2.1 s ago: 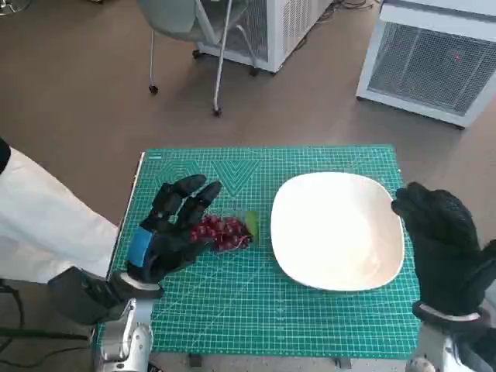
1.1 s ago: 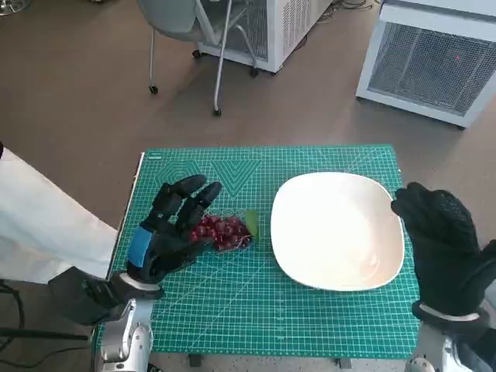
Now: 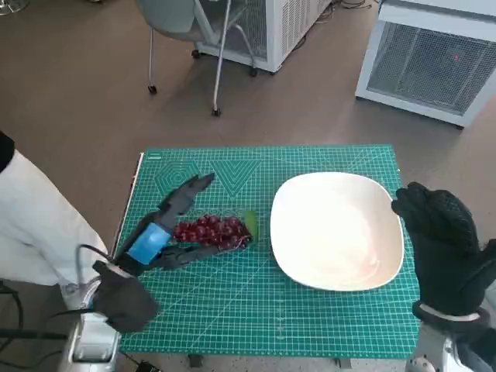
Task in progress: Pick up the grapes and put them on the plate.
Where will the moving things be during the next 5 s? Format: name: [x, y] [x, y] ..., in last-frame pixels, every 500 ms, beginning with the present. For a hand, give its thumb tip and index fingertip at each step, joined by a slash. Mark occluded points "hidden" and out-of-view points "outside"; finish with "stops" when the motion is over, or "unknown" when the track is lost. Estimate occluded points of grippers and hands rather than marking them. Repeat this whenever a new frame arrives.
red grape bunch with green leaf: [218, 232] [218, 232] [218, 232] [218, 232] [218, 232] [218, 231] [219, 229] [220, 229] [222, 228] [229, 216] [235, 203]
left black-gloved robot hand: [218, 249]/[212, 176] [216, 258]/[221, 184] [219, 257]/[229, 191] [222, 252]/[233, 197] [226, 247]/[237, 203] [227, 243]/[239, 204] [229, 239]/[241, 207] [230, 238]/[241, 215] [231, 236]/[244, 215] [233, 227]/[250, 200] [235, 218]/[256, 184]

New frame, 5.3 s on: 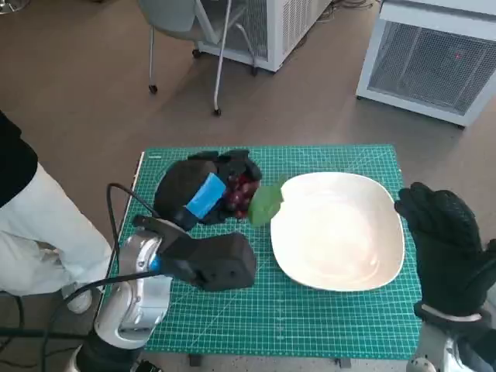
red grape bunch with green leaf: [239, 196] [254, 199] [296, 195] [356, 201] [364, 205] [369, 207] [364, 230] [361, 243] stops
left black-gloved robot hand: [236, 213]/[260, 175] [246, 215]/[274, 177] [288, 210]/[315, 174] [347, 213]/[377, 179] [356, 217]/[388, 185] [360, 218]/[395, 185] [359, 228]/[402, 178] [336, 227]/[374, 164] [299, 215]/[319, 149] [261, 202]/[265, 134] [233, 208]/[229, 140]
right black-gloved robot hand: [494, 243]/[419, 184] [494, 243]/[419, 185] [494, 243]/[418, 185] [494, 251]/[422, 188] [494, 258]/[425, 191] [494, 261]/[427, 192] [494, 262]/[426, 192] [494, 261]/[424, 193] [494, 260]/[422, 193] stops

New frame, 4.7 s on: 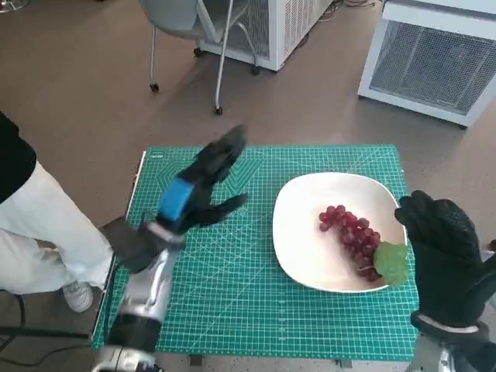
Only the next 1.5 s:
left black-gloved robot hand: [246, 198]/[243, 128] [223, 214]/[220, 148] [211, 223]/[207, 158] [208, 225]/[203, 160]

